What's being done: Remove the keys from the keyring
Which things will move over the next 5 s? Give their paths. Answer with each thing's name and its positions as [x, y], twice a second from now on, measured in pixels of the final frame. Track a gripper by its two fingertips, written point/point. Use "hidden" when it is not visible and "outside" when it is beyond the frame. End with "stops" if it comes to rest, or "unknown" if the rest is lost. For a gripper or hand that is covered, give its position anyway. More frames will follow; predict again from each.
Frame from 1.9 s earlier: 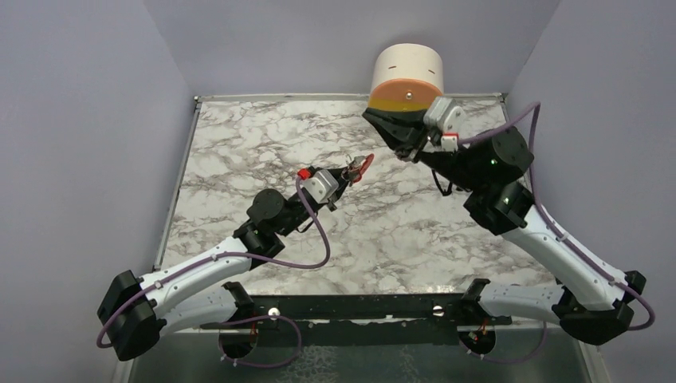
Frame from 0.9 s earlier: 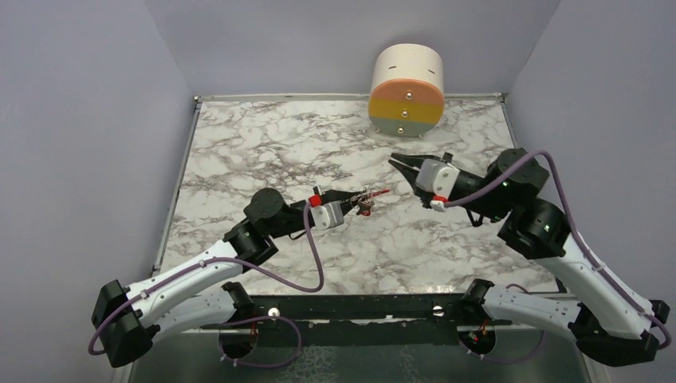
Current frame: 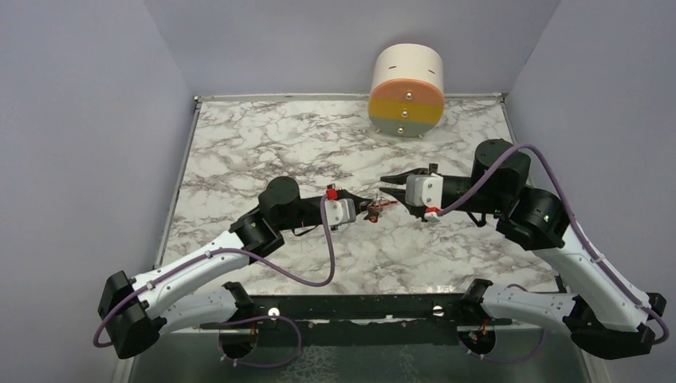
robot's right gripper: [379, 187]/[380, 179] [376, 196]/[376, 188] [378, 198]/[377, 189] [376, 198]/[375, 189] [375, 198]/[374, 189] [374, 197]/[374, 196] [374, 195]/[373, 194] [377, 186]/[377, 184] [387, 174]/[389, 166] [373, 190]/[373, 182] [374, 202]/[373, 193]

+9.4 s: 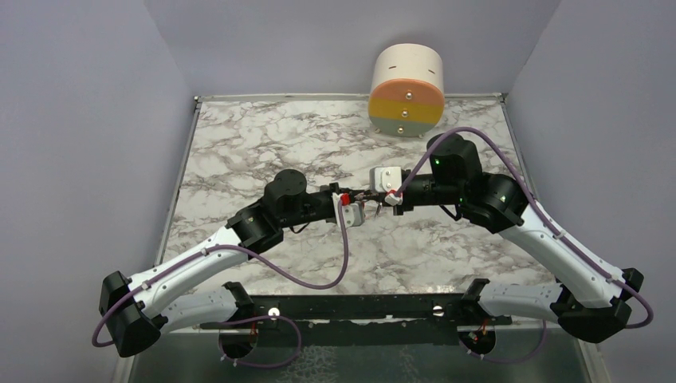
keyring with keys and red tag: [369, 202] [368, 202] [371, 195] [374, 188] [371, 190] [367, 187] [361, 175] [359, 170] stops
robot's left gripper: [366, 193]/[367, 196] [367, 192]/[367, 194] [367, 187]/[368, 190] [366, 182]/[367, 185] [360, 184]/[361, 186] [354, 179]/[355, 182] [352, 171]/[354, 174] [354, 167]/[356, 169] [355, 166]/[357, 168] stops
robot's right gripper: [364, 196]/[364, 194] [366, 193]/[366, 192] [367, 187]/[367, 185] [374, 178]/[375, 176] [384, 151]/[385, 149] [390, 168]/[395, 161] [379, 182]/[381, 178] [366, 185]/[367, 182] [366, 181]/[367, 177] [362, 180]/[365, 173] [359, 176]/[362, 170]

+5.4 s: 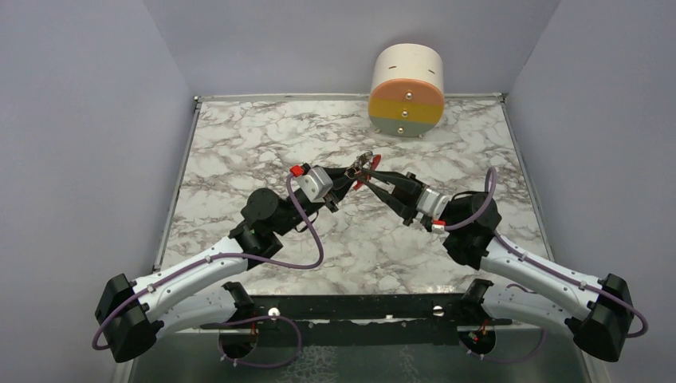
keyring with keys and red tag: [364, 167] [364, 167] [364, 166] [364, 164] [363, 162] [361, 158] stops
robot's left gripper: [361, 167]/[363, 170] [361, 168]/[363, 170] [360, 165]/[362, 167] [361, 164]/[363, 166] [360, 161]/[361, 164] [357, 157]/[359, 159] [354, 156]/[356, 158] [352, 155]/[354, 157] [352, 156]/[354, 158] [353, 156]/[355, 158] [357, 160]/[359, 162]
robot's right gripper: [358, 175]/[361, 169] [359, 174]/[363, 167] [360, 173]/[365, 164] [349, 175]/[354, 165] [366, 169]/[373, 159] [347, 175]/[352, 169] [343, 179]/[350, 172] [343, 178]/[348, 174] [357, 171]/[361, 168] [356, 172]/[360, 169] [349, 174]/[357, 168]

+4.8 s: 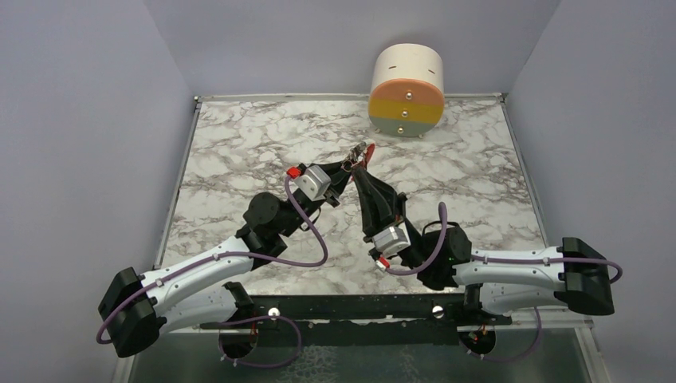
keyring with keys and red tag: [359, 158] [361, 159] [361, 159] [360, 159] [361, 160] [363, 161] [360, 163] [361, 166] [360, 169] [363, 169] [366, 171]
robot's left gripper: [356, 159]/[358, 161] [359, 161]/[361, 163] [359, 162]/[361, 164] [357, 162]/[359, 164] [358, 162]/[360, 165] [360, 164]/[361, 166] [357, 166]/[359, 168] [358, 168]/[360, 171] [357, 170]/[358, 172] [361, 173]/[363, 176] [365, 176]/[367, 178]

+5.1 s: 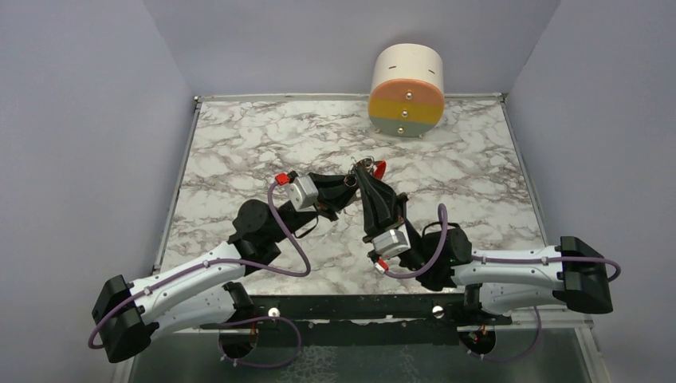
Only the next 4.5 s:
robot's left gripper: [365, 176]/[367, 178] [365, 176]/[367, 179] [367, 176]/[369, 178] [369, 178]/[370, 181] [369, 178]/[371, 180] [370, 175]/[371, 178] [361, 180]/[362, 182] [357, 168]/[358, 171] [356, 155]/[357, 158] [349, 161]/[351, 163]
robot's right gripper: [356, 167]/[358, 166] [356, 167]/[357, 166] [358, 165]/[360, 165] [354, 167]/[371, 156] [371, 168]/[390, 156] [424, 154]/[426, 152] [409, 169]/[410, 167] [371, 103]/[376, 99] [424, 91]/[436, 84] [432, 143]/[434, 137]

